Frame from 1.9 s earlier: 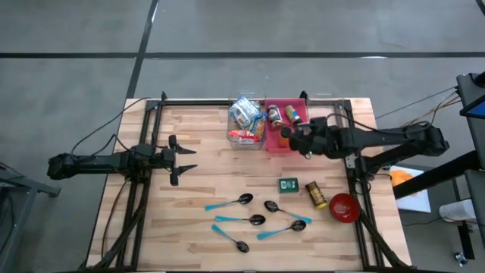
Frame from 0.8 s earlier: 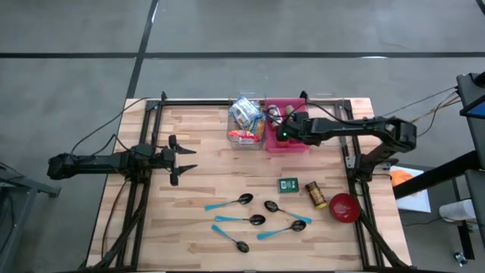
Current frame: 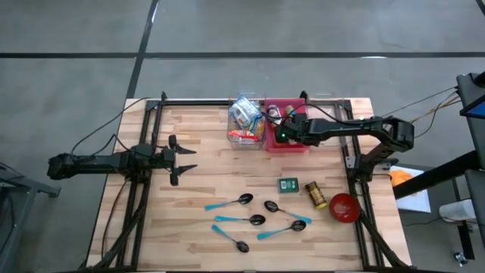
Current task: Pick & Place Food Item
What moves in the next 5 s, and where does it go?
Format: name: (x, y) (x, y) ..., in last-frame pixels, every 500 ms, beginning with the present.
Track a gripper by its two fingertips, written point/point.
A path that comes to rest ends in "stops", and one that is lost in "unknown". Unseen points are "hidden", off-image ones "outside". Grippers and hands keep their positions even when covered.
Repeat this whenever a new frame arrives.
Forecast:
robot's right gripper: (287, 132)/(302, 131) (288, 131)/(303, 130) (287, 130)/(302, 126) (284, 163)/(292, 148) (282, 189)/(282, 171) (283, 194)/(282, 176) (284, 195)/(284, 178) (284, 198)/(284, 181) stops

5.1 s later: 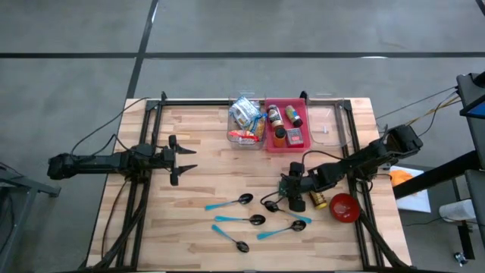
green spice tin: (289, 186) (289, 186) (287, 171) (292, 139) (294, 116) (291, 116) (288, 116) stops
robot's right gripper: (283, 196)/(284, 183) (283, 196)/(284, 183) (280, 176)/(284, 164) (286, 142)/(295, 134) (288, 114)/(298, 111) (283, 102)/(293, 101) (285, 105)/(296, 105) (285, 110)/(297, 109) (285, 109)/(297, 108) stops

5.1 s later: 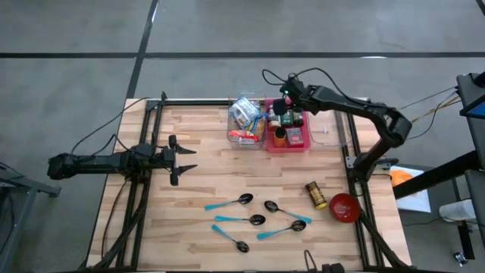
robot's right gripper: (282, 106)/(297, 104) (279, 115)/(293, 110) (282, 145)/(294, 137) (296, 175)/(308, 167) (304, 197)/(317, 188) (309, 198)/(322, 189) (307, 201)/(320, 192) (307, 199)/(316, 194) stops

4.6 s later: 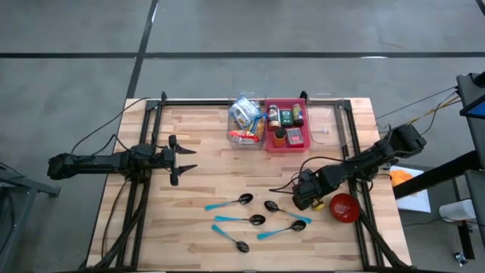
yellow-lidded spice jar: (313, 197) (311, 188) (309, 178) (306, 143) (300, 121) (295, 116) (291, 114) stops
robot's right gripper: (307, 199)/(313, 195) (306, 198)/(312, 194) (301, 178)/(308, 174) (295, 142)/(301, 139) (291, 115)/(298, 114) (285, 111)/(291, 111) (284, 113)/(291, 112) (283, 114)/(290, 113) (282, 114)/(292, 113) stops

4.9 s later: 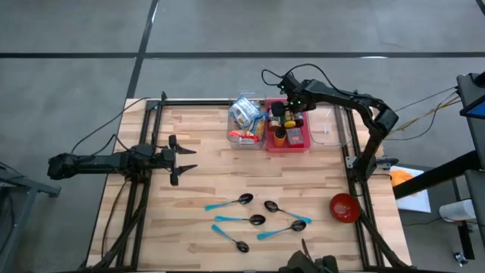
robot's right gripper: (280, 113)/(293, 111) (275, 111)/(288, 107) (274, 137)/(284, 128) (267, 158)/(276, 145) (273, 188)/(279, 173) (281, 208)/(286, 195) (278, 222)/(284, 207) (278, 220)/(283, 205) (280, 218)/(285, 204) stops

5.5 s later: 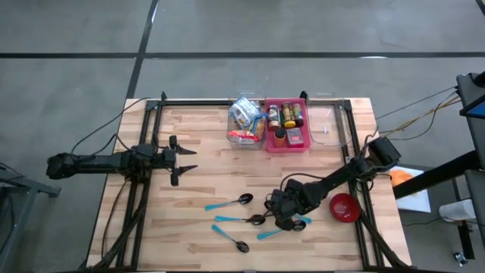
blue-handled spoon: (286, 212) (288, 209) (288, 207) (287, 206) (288, 200) (295, 185) (305, 160) (315, 133) (317, 128) stops
robot's right gripper: (278, 210)/(282, 199) (280, 206)/(281, 202) (281, 203)/(281, 203) (280, 203)/(280, 202) (279, 197)/(280, 197) (289, 178)/(290, 178) (301, 152)/(301, 152) (313, 123)/(314, 123) (322, 111)/(323, 111) (320, 117)/(321, 117) (316, 124)/(316, 124)

